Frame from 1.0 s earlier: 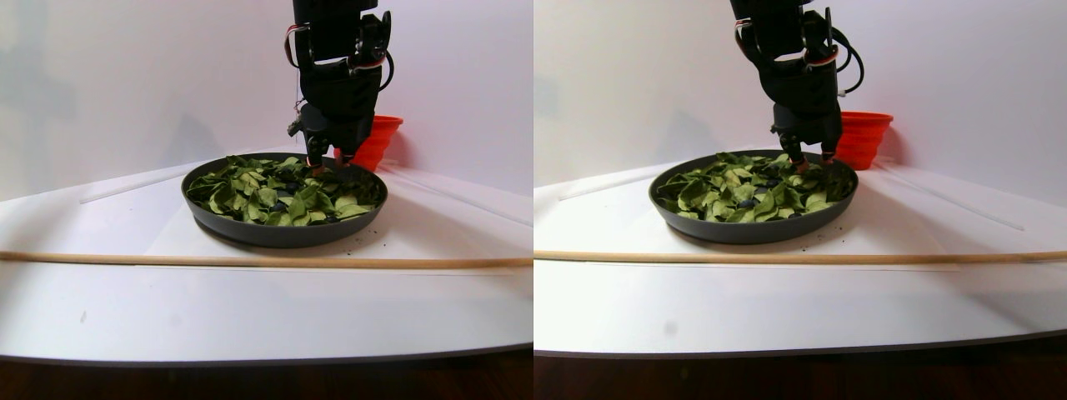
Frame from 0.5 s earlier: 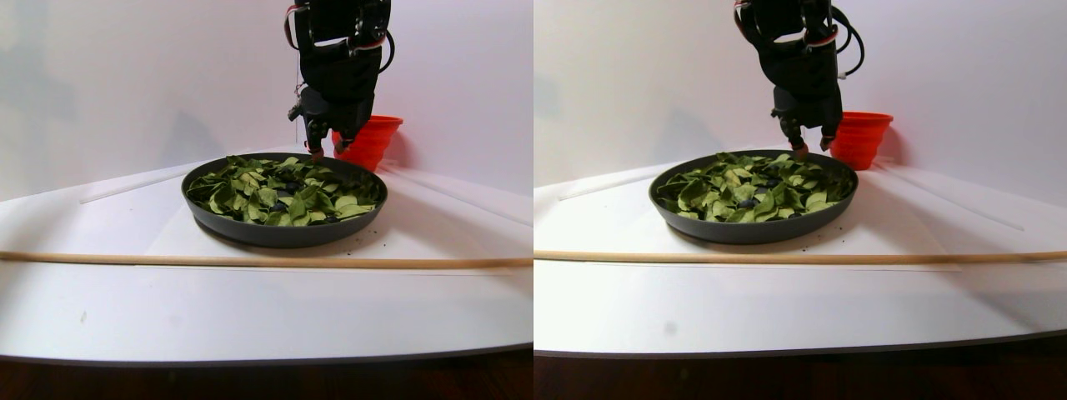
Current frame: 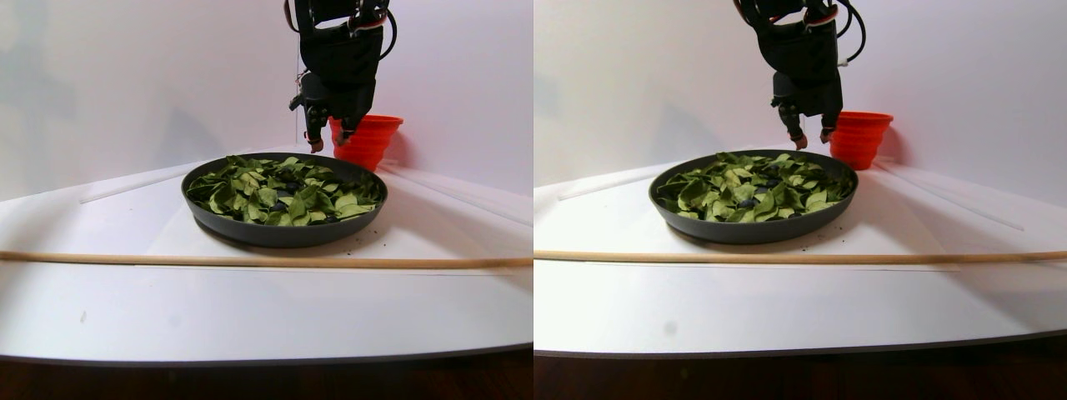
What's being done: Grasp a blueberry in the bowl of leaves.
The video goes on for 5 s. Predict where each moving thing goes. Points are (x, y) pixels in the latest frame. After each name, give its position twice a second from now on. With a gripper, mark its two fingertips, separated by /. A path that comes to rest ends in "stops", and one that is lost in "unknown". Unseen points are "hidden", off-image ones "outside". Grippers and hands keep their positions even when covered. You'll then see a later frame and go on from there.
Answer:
black robot gripper: (317, 150)/(342, 147) (325, 155)/(352, 149) (325, 156)/(352, 151) (325, 164)/(354, 159) (326, 170)/(355, 166) (327, 176)/(357, 172) (327, 179)/(355, 176) (325, 181)/(351, 177) (325, 182)/(347, 178) stops

